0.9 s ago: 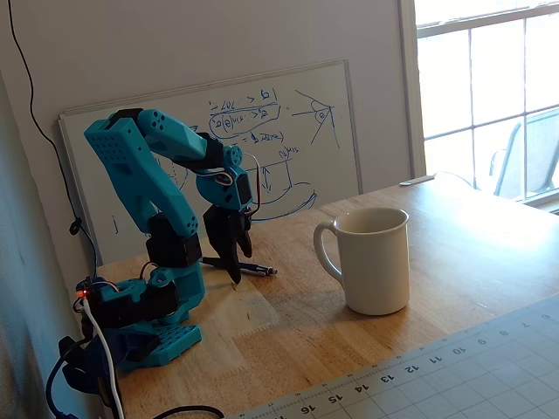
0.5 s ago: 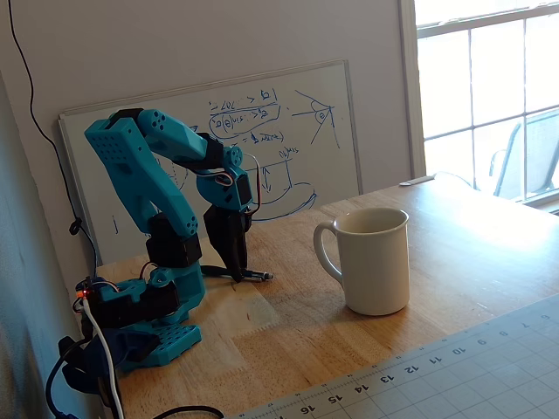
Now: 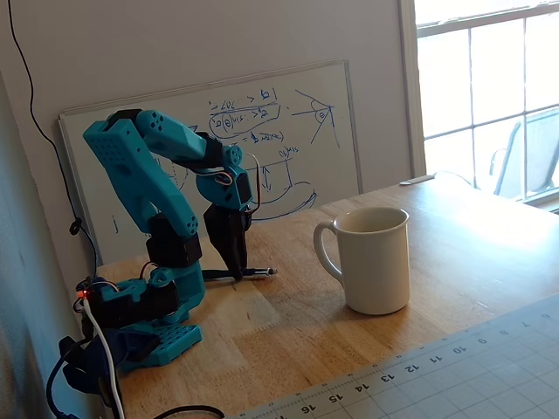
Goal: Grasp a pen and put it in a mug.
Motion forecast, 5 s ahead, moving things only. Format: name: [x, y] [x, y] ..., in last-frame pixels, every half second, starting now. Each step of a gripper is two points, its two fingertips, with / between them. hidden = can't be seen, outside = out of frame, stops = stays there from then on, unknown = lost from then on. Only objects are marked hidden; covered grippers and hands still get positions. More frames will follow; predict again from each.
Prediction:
dark blue and silver pen: [234, 273] [245, 208] [272, 176] [305, 134] [339, 141] [358, 179] [372, 220] [381, 242] stops
black robot gripper: [239, 279]/[245, 271] [257, 213]/[259, 205] [285, 165]/[283, 161] [310, 115]/[307, 113] [343, 120]/[339, 117] [366, 158]/[362, 155] [371, 171]/[364, 169] [369, 163]/[360, 160] [348, 136]/[344, 126] [333, 161]/[332, 148] [311, 245]/[315, 234]

